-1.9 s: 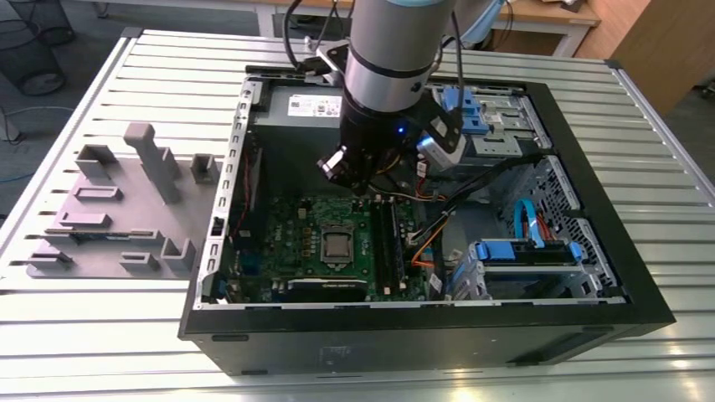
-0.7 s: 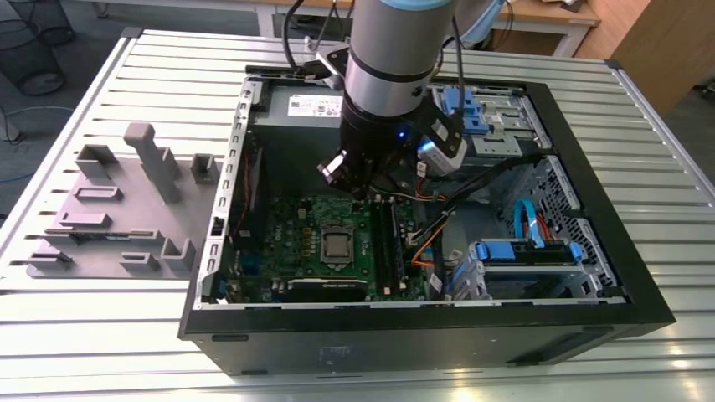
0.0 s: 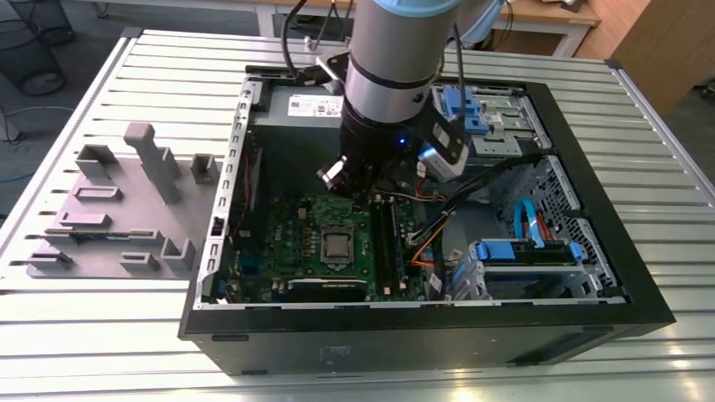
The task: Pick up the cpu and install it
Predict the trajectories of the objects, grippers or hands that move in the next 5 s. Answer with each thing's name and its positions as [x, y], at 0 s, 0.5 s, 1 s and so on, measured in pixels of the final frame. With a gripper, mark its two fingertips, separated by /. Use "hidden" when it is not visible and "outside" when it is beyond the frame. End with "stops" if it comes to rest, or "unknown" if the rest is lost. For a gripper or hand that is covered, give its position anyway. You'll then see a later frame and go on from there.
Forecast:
metal CPU socket lever: [356, 216] [357, 218] [358, 220] [358, 222] [358, 225] [359, 227] [359, 229] stops
gripper: [362, 205]/[362, 205] [362, 210]/[362, 210] [362, 215]/[362, 215] [362, 221]/[362, 221] [362, 226]/[362, 226] [363, 231]/[362, 231] [363, 235]/[363, 235] [364, 236]/[363, 236] stops

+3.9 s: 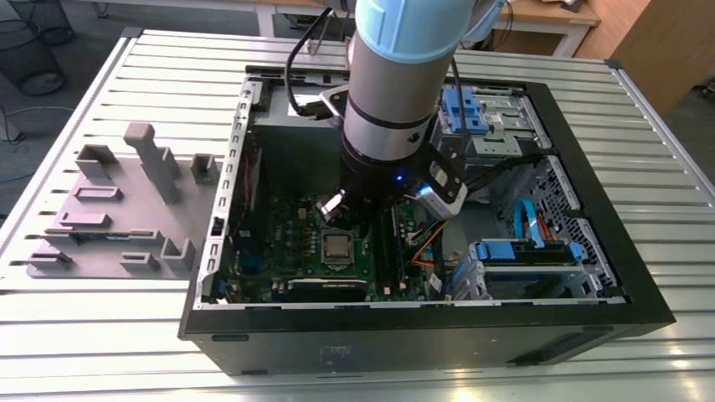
gripper: [364, 236]/[363, 237] [364, 238]/[364, 238] [365, 240]/[365, 240] [366, 242]/[366, 242] [366, 245]/[366, 245] [367, 248]/[366, 248] [366, 250]/[365, 250] [364, 251]/[363, 251] [363, 253]/[362, 253] [364, 256]/[364, 256] [365, 258]/[365, 258]

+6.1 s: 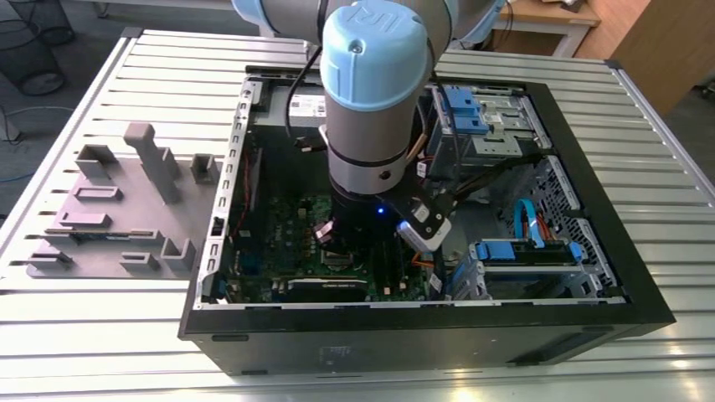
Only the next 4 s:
gripper: [367, 261]/[367, 262] [367, 262]/[367, 262] [367, 261]/[367, 261] [368, 256]/[368, 256] [369, 250]/[369, 250] [369, 249]/[369, 249] [363, 249]/[363, 249] [361, 249]/[361, 249] [353, 249]/[353, 249]

